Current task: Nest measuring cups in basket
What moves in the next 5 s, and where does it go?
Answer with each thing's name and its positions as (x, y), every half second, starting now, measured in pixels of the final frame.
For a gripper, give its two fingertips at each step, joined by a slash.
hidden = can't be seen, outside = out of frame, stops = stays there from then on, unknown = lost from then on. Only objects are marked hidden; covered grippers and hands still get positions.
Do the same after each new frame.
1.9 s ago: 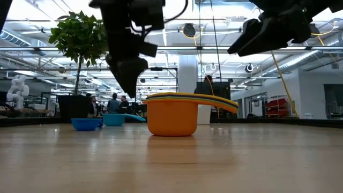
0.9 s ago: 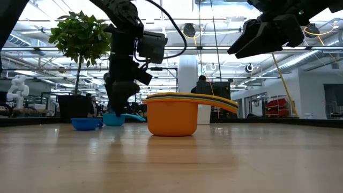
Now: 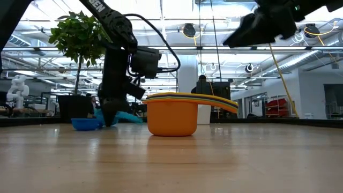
teal measuring cup: (111, 117) (119, 108) (150, 80) (170, 61) (190, 41) (205, 23) (202, 14) (199, 5) (199, 4) (205, 13) (206, 20)
robot's left gripper: (106, 125)/(106, 126) (118, 112)/(119, 112) (150, 85)/(150, 84) (176, 62)/(177, 62) (210, 30)/(211, 28) (218, 15)/(220, 13) outside outside outside (225, 1)/outside (226, 4)/(227, 1)
robot's right gripper: (229, 44)/(224, 42) (233, 43)/(224, 38) (240, 51)/(228, 45) (254, 48)/(235, 38) (268, 20)/(248, 8) outside outside outside outside outside outside

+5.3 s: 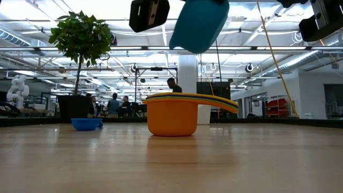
teal measuring cup: (203, 20) (189, 13) (185, 14) (183, 16) (180, 19) (173, 22) (171, 21) (171, 21) (170, 28) (174, 35) (180, 50)
robot's left gripper: (221, 1)/outside outside (194, 1)/outside (197, 7)/(199, 4) (193, 7)/(195, 4) (185, 9)/(186, 7) (184, 8)/(184, 7) (184, 7)/(186, 4) (188, 28)/(197, 14) (174, 34)/(192, 11) outside
robot's right gripper: outside outside outside outside outside outside outside (213, 1)/outside (211, 2)/(211, 2) (211, 20)/(211, 20) (214, 33)/(214, 33)

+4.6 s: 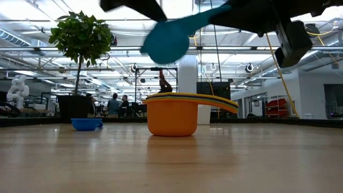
teal measuring cup: (175, 36) (182, 54) (194, 53) (189, 63) (185, 72) (184, 79) (183, 82) (183, 78) stops
robot's left gripper: (168, 20)/outside outside outside (163, 14)/(177, 3) (164, 16)/(178, 5) (168, 13)/(182, 1) (170, 12)/outside (175, 8)/outside (176, 11)/outside (178, 4)/outside outside
robot's right gripper: (211, 22)/(211, 22) (214, 38)/(214, 38) (227, 45)/(227, 45) (226, 61)/(226, 61) (217, 71)/(217, 71) (217, 75)/(216, 70) (219, 62)/(217, 52) (232, 67)/(227, 58) (229, 46)/(224, 31) (204, 60)/(200, 46) (202, 47)/(199, 34)

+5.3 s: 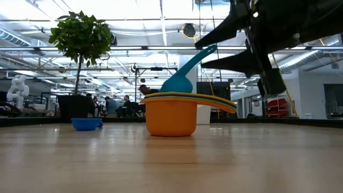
teal measuring cup: (183, 79) (176, 70) (168, 61) (163, 64) (160, 71) (160, 77) (160, 85) (159, 92) (158, 98) stops
orange nested measuring cup stack: (177, 112) (167, 112) (156, 112) stops
robot's right gripper: (203, 66)/(198, 48) (200, 57)/(200, 56) (201, 44)/(201, 44) (194, 47)/(194, 47) (191, 58)/(191, 58) (189, 66)/(189, 65) (191, 75)/(190, 70) (197, 77)/(192, 67) (212, 50)/(204, 49) (201, 81)/(194, 80) (196, 107)/(190, 105)

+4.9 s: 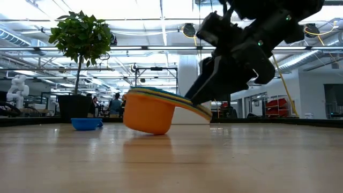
teal measuring cup: (160, 99) (146, 100) (141, 100) (138, 99) (129, 100) (128, 100) (128, 100) (126, 99) (126, 99) (146, 98) (171, 96)
orange nested measuring cup stack: (156, 110) (143, 111) (139, 111) (135, 110) (126, 112) (126, 112) (126, 112) (124, 112) (124, 112) (145, 110) (170, 108)
robot's right gripper: (195, 103)/(189, 100) (191, 100)/(186, 99) (190, 91)/(185, 92) (179, 103)/(177, 103) (176, 95)/(174, 94) (168, 102)/(169, 99) (163, 102)/(164, 102) (168, 108)/(168, 107) (170, 111)/(169, 109) (175, 116)/(174, 114) (206, 94)/(202, 93)

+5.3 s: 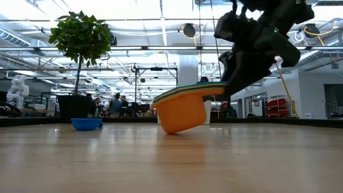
teal measuring cup: (186, 95) (199, 96) (225, 100) (264, 109) (277, 117) (272, 122) stops
orange nested measuring cup stack: (185, 107) (199, 105) (225, 106) (264, 110) (284, 112) (284, 112) (284, 112) (283, 111) (274, 109) (258, 107) (245, 106)
robot's left gripper: outside outside outside (78, 44)/outside (52, 45)/outside (58, 37)/outside (110, 38)/(122, 7) (151, 37)/(169, 9) (157, 38)/(177, 12) (156, 35)/(174, 8) (129, 47)/(137, 36)
robot's right gripper: (225, 95)/(220, 95) (235, 93)/(229, 92) (245, 71)/(240, 73) (261, 65)/(250, 69) (282, 64)/(266, 69) (289, 84)/(277, 85) (290, 90)/(276, 94) (301, 96)/(280, 103) (278, 90)/(276, 91) (254, 73)/(253, 74) (249, 110)/(247, 109)

